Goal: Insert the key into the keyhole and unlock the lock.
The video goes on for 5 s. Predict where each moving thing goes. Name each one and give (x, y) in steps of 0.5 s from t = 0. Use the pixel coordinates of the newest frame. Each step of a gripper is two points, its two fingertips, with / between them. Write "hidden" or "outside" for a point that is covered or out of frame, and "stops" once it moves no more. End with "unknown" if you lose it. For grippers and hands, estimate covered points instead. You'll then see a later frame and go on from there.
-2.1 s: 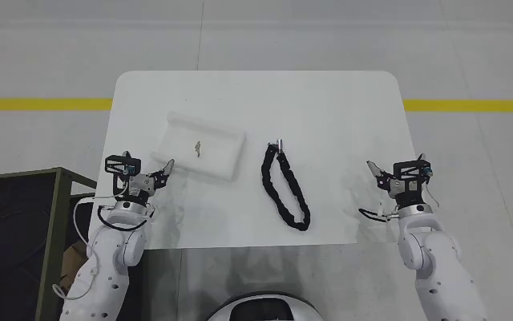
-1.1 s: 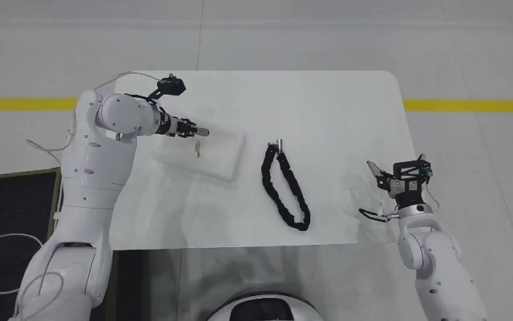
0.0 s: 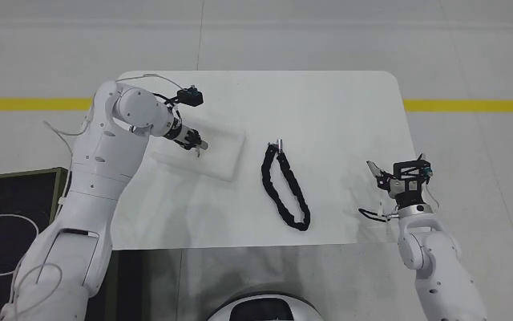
small silver key: (198, 148) (199, 148) (201, 137) (201, 128) stops
black sleeved chain lock: (285, 185) (285, 185) (285, 185) (285, 185) (285, 185) (285, 185) (285, 185) (285, 185) (284, 185) (282, 180) (274, 165)
robot's left gripper: (193, 142)/(208, 147) (198, 145)/(199, 145) (193, 141)/(193, 141) (195, 123)/(195, 123) stops
robot's right gripper: (366, 162)/(420, 155) (366, 162)/(420, 155) (366, 162)/(420, 155) (366, 162)/(420, 155) (346, 158)/(397, 145) (281, 159)/(322, 139) (270, 197)/(302, 174) (269, 172)/(301, 154) (282, 164)/(284, 163) (290, 156)/(291, 155) (286, 148)/(286, 148)

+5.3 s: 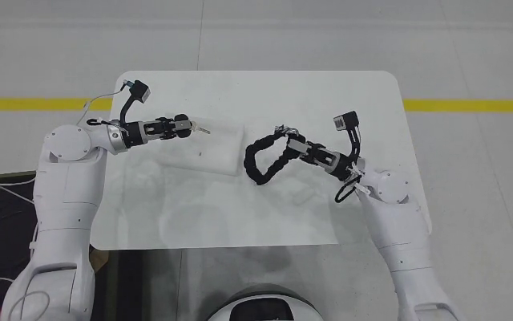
small silver key: (200, 128) (203, 124) (228, 131) (237, 137) (242, 144) (243, 144) (244, 145) (245, 147) (247, 149) (246, 152) (246, 155)
black sleeved chain lock: (270, 156) (279, 165) (261, 169) (258, 171) (259, 173) (259, 174) (259, 174) (259, 175) (258, 177) (261, 177) (262, 180)
robot's left gripper: (192, 124)/(193, 124) (192, 122)/(192, 122) (223, 127)/(223, 127) (230, 136)/(230, 135) (233, 140)/(233, 140) (234, 142)/(234, 142) (236, 142)/(236, 142) (239, 145)/(239, 145) (243, 148)/(243, 148) (244, 154)/(244, 154) (249, 165)/(249, 165)
robot's right gripper: (287, 143)/(287, 143) (287, 151)/(287, 151) (267, 153)/(267, 153) (266, 155)/(266, 155) (266, 159)/(266, 159) (266, 161)/(266, 160) (267, 162)/(267, 162) (265, 163)/(265, 163) (264, 164)/(264, 163) (269, 161)/(269, 161) (268, 166)/(268, 166)

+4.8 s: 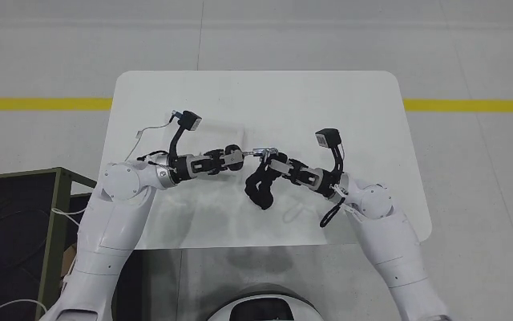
small silver key: (246, 154) (245, 156) (251, 154) (249, 158) (245, 163) (245, 165) (244, 166) (246, 165) (258, 157) (273, 147) (285, 139)
black sleeved chain lock: (262, 177) (261, 183) (269, 180) (268, 182) (265, 185) (266, 186) (266, 186) (265, 184) (270, 179) (276, 173) (282, 168)
robot's left gripper: (245, 156)/(245, 156) (248, 161)/(248, 161) (250, 166)/(250, 168) (231, 156)/(225, 162) (240, 159)/(240, 162) (244, 163)/(244, 163) (244, 165)/(244, 166) (248, 162)/(249, 163) (249, 162)/(249, 162) (234, 142)/(246, 169) (222, 131)/(246, 185)
robot's right gripper: (269, 163)/(268, 163) (268, 169)/(267, 169) (276, 164)/(275, 163) (274, 168)/(273, 168) (271, 170)/(271, 170) (269, 173)/(269, 172) (272, 168)/(271, 168) (273, 166)/(272, 166) (272, 166)/(272, 166) (289, 148)/(289, 148) (297, 148)/(298, 147)

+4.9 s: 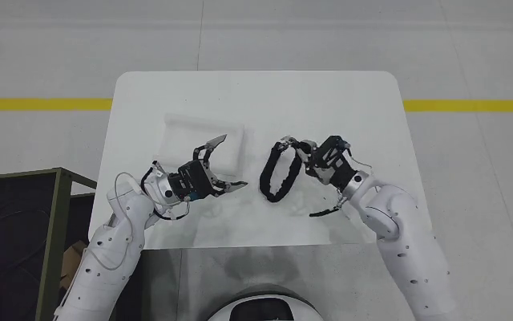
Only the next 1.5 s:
small silver key: (285, 140) (289, 135) (294, 130) (297, 128)
black sleeved chain lock: (281, 169) (285, 168) (289, 167) (292, 167)
robot's right gripper: (296, 147)/(297, 146) (312, 142)/(314, 142) (313, 139)/(350, 132) unknown

